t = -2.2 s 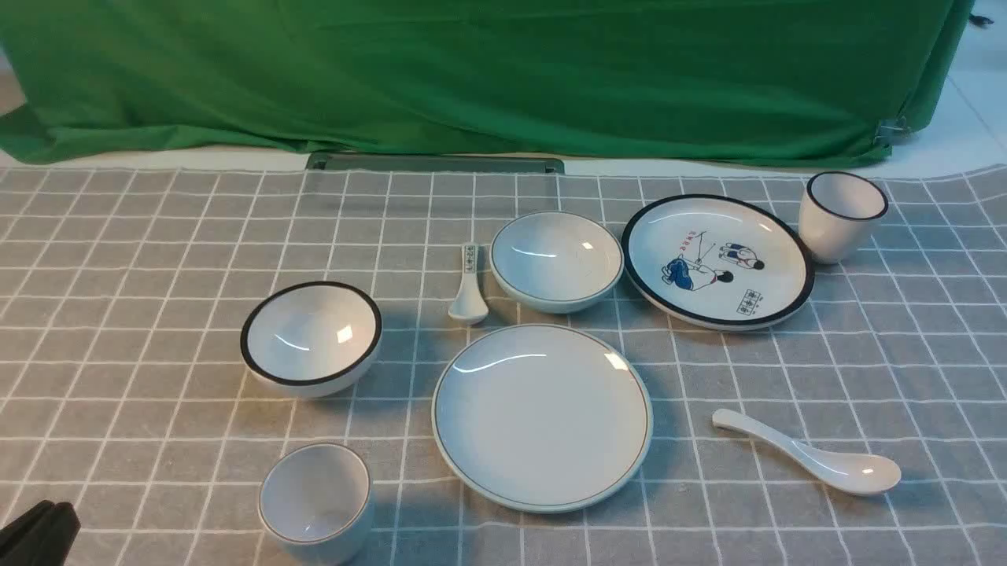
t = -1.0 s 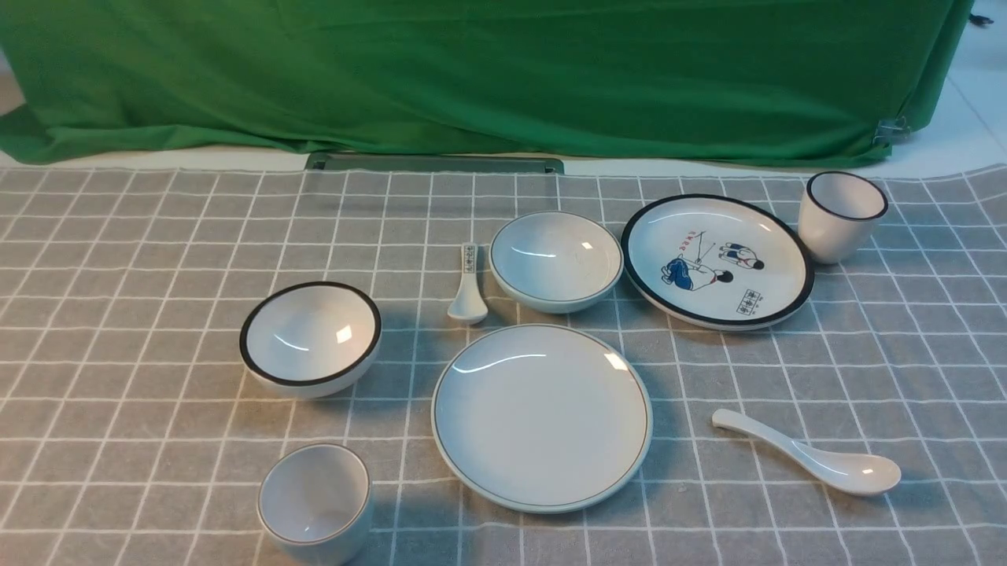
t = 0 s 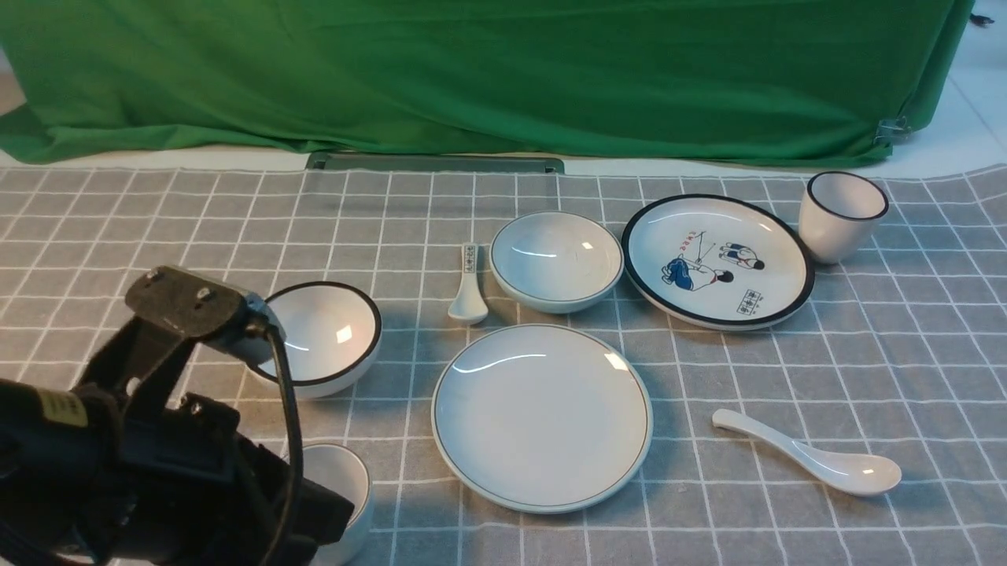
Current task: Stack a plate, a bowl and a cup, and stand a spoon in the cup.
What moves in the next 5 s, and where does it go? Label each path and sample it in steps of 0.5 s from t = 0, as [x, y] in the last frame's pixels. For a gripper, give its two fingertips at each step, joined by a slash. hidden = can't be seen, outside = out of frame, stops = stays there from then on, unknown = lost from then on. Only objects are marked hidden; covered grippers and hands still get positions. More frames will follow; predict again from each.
white bowl with thin rim: [555, 263] [555, 263] [555, 263] [555, 263] [555, 263] [555, 263] [555, 263] [555, 253] [554, 241] [551, 332] [549, 374]
robot's left gripper: [320, 502]/[322, 504] [336, 432]/[338, 433] [297, 367]/[299, 369] [135, 346]/[137, 349] [142, 358]/[144, 361] [142, 363]/[145, 365] [142, 367]/[145, 370] [142, 367]/[145, 370] [142, 369]/[145, 372] [141, 377]/[143, 380] [141, 379]/[144, 382]
robot's right gripper: outside outside [758, 281]/[765, 275] [653, 270]/[683, 255] [598, 291]/[599, 238] [591, 310]/[584, 257] [592, 322]/[582, 280] [583, 290]/[580, 279] [557, 293]/[558, 280] [519, 434]/[523, 420] [528, 441]/[531, 426]

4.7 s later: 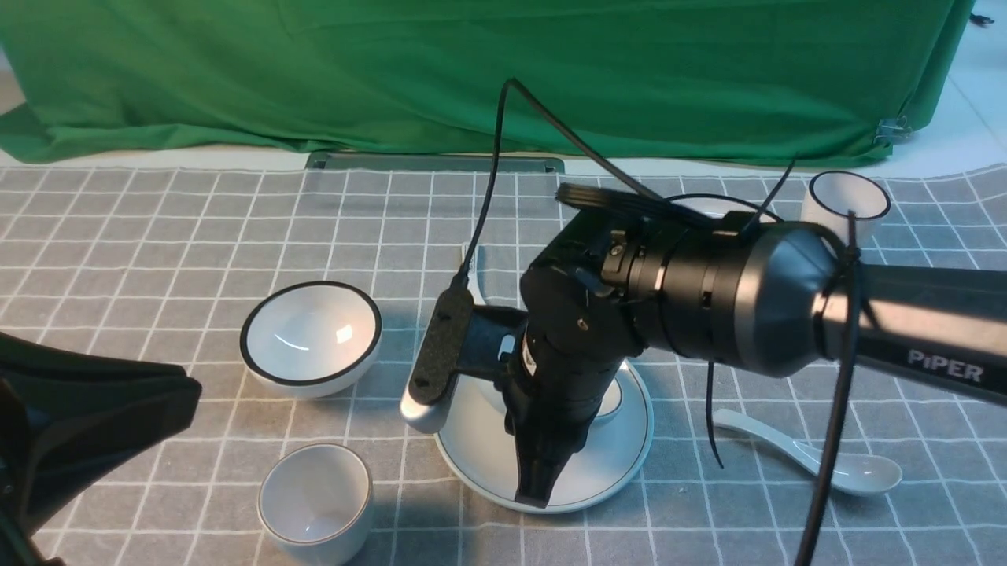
white bowl with thin rim: [549, 374] [546, 379] [536, 398] stops
white cup with thin rim: [316, 503] [316, 503] [316, 503] [316, 503] [315, 503] [323, 472] [332, 437] [429, 382] [534, 348] [531, 362] [529, 376]
robot's left gripper: [141, 378]/[144, 381] [142, 379]/[145, 382] [151, 386]/[154, 389] [275, 487]/[277, 489] [320, 515]/[327, 527] [326, 452]/[356, 501] [343, 515]/[349, 525] [495, 320]/[498, 324] [563, 384]/[565, 388] [561, 389]/[566, 400] [562, 323]/[598, 375]
robot's right gripper: [526, 437]/[528, 423] [530, 447]/[533, 429] [519, 499]/[530, 442] [632, 390]/[640, 370] [804, 477]/[807, 470] [819, 489]/[822, 479] [819, 491]/[823, 478] [970, 455]/[977, 443] outside outside [972, 494]/outside

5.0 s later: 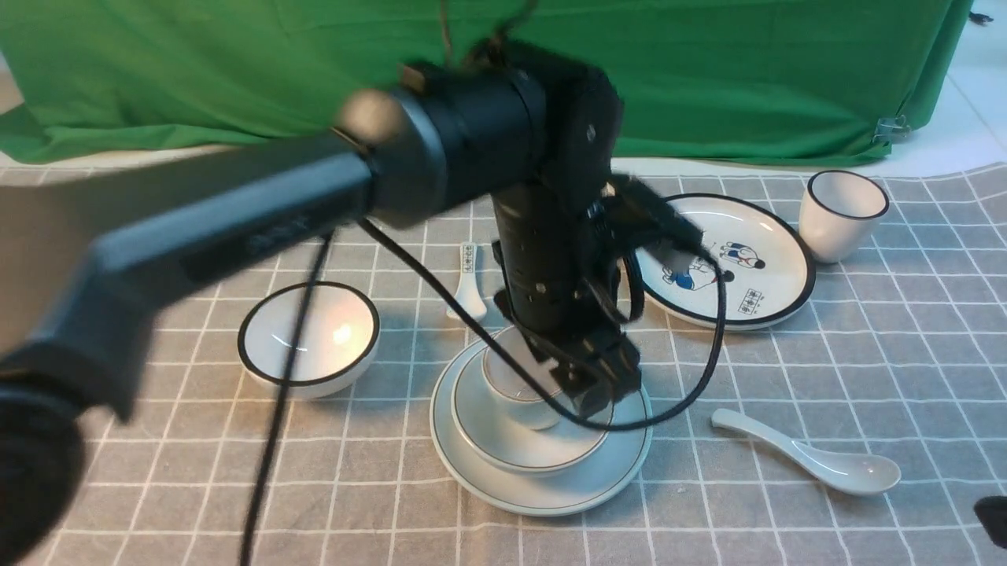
large plain white spoon: [815, 456] [815, 456] [815, 456] [815, 456] [814, 408] [670, 314] [569, 280] [536, 299] [526, 330] stops
robot's left gripper: [561, 330]/[595, 382] [533, 224]/[535, 227] [295, 369]/[295, 370] [259, 407]/[260, 409] [259, 420]/[260, 422] [253, 410]/[254, 412] [253, 405]/[254, 407] [253, 419]/[254, 420] [252, 417]/[253, 419] [195, 428]/[197, 430] outside
robot's right gripper: [978, 498]/outside [857, 441]/[896, 399] [759, 451]/[787, 412] [730, 455]/[751, 419] [746, 399]/[756, 385] [635, 227]/[657, 216] [532, 229]/[554, 218] [519, 256]/[539, 246] [495, 288]/[551, 259] [637, 345]/[641, 342] [750, 494]/[753, 491]

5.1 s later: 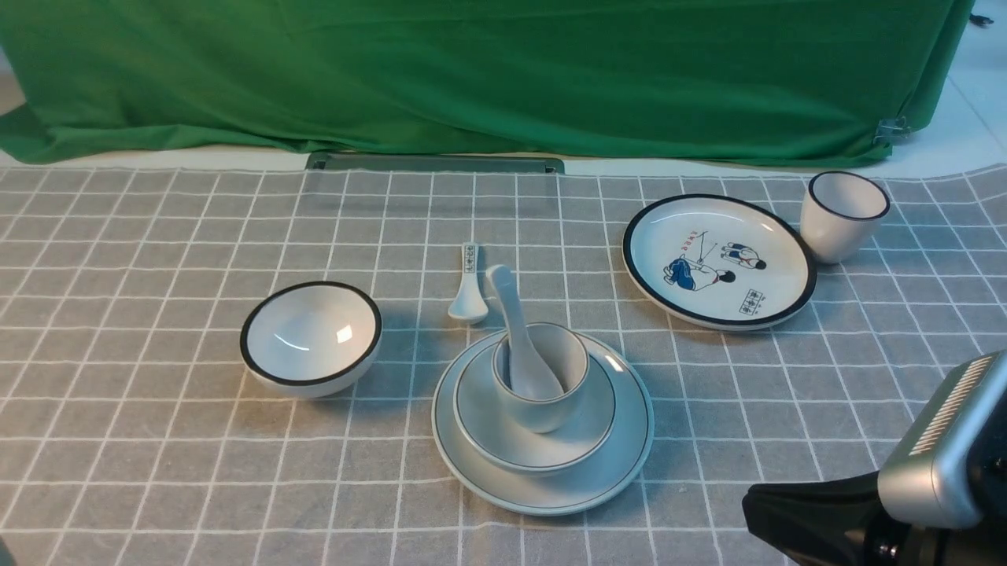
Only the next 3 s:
robot's left gripper: outside outside outside outside outside [32, 519]/[34, 519] [31, 521]/[33, 521]
robot's right gripper: [750, 495]/[753, 490] [908, 481]/[910, 479] outside outside outside stops

